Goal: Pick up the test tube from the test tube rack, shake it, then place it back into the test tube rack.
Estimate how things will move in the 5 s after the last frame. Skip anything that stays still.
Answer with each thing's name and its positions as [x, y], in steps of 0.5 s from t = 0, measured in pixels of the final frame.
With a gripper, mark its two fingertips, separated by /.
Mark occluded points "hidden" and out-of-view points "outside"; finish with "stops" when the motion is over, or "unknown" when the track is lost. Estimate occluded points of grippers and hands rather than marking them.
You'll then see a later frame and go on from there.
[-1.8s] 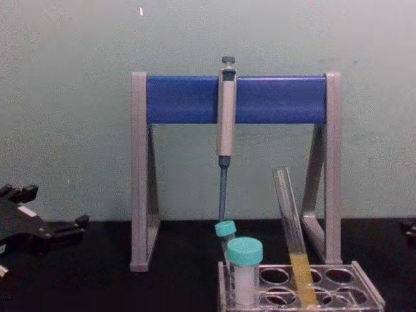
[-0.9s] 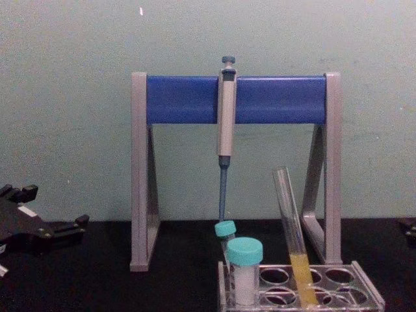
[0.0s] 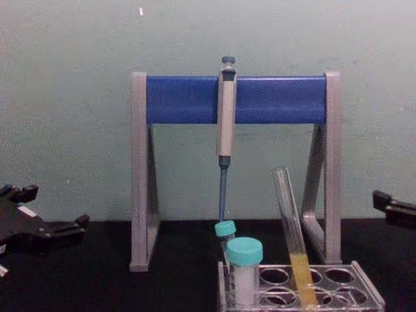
glass test tube with yellow liquid: [296, 242] [296, 242] [296, 242] [296, 242] [296, 242] [296, 242] [296, 242] [296, 242] [298, 239] [300, 235] [305, 213]
robot's right gripper: [377, 196]/outside [328, 200]/[369, 169] [289, 210]/[326, 181] [275, 213]/[310, 188] [269, 218]/[304, 194] [268, 222]/[302, 197] [269, 221]/[302, 196] [276, 214]/[294, 201] [283, 211]/[291, 205] [283, 211]/[291, 205] [293, 181]/[302, 176]

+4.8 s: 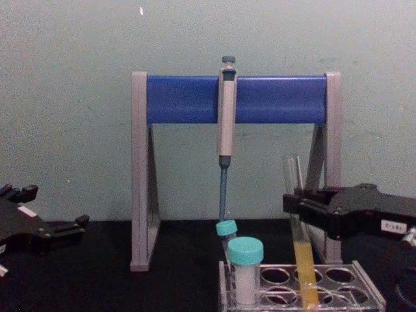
glass test tube with yellow liquid: [301, 233] [315, 191] [340, 151] [338, 146] [328, 154] [351, 167] [362, 159] [358, 164] [355, 169] [346, 161] [319, 152]
robot's right gripper: [288, 200]/[296, 194] [300, 148]/[309, 144] [333, 115]/[344, 111] [331, 112]/[342, 108] [313, 111]/[322, 108] [352, 134]/[361, 130] [345, 118]/[356, 113] [310, 111]/[319, 108] [326, 133]/[333, 128] [342, 118]/[351, 113] [308, 113]/[318, 110]

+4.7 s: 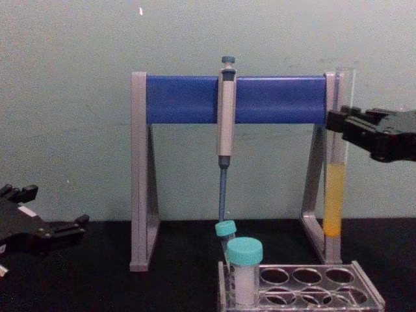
glass test tube with yellow liquid: [339, 152] [302, 153] [324, 177] [318, 166] [304, 158] [316, 173] [319, 179] [315, 185] [310, 192] [307, 199] [305, 212]
robot's right gripper: [330, 117]/[340, 113] [298, 112]/[307, 110] [316, 137]/[323, 132] [318, 134]/[327, 129] [297, 118]/[305, 115] [306, 133]/[312, 129] [313, 138]/[321, 133] [306, 149]/[314, 144] [302, 156]/[310, 151] [299, 164]/[307, 159] [297, 175]/[305, 170]

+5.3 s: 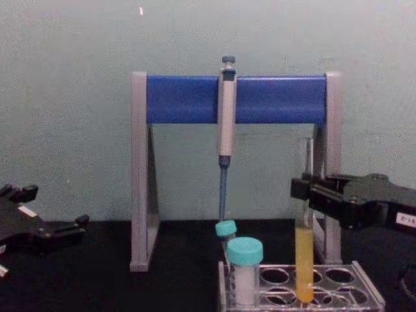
glass test tube with yellow liquid: [304, 220] [304, 227] [304, 235] [304, 239] [305, 241] [305, 241] [296, 242] stops
robot's right gripper: [295, 185]/[303, 180] [293, 196]/[301, 191] [294, 202]/[302, 196] [294, 207]/[302, 202] [294, 210]/[302, 205] [294, 210]/[302, 205] [289, 213]/[304, 202] [281, 218]/[311, 197] [287, 198]/[320, 176] [358, 164]/[410, 147] [366, 225]/outside

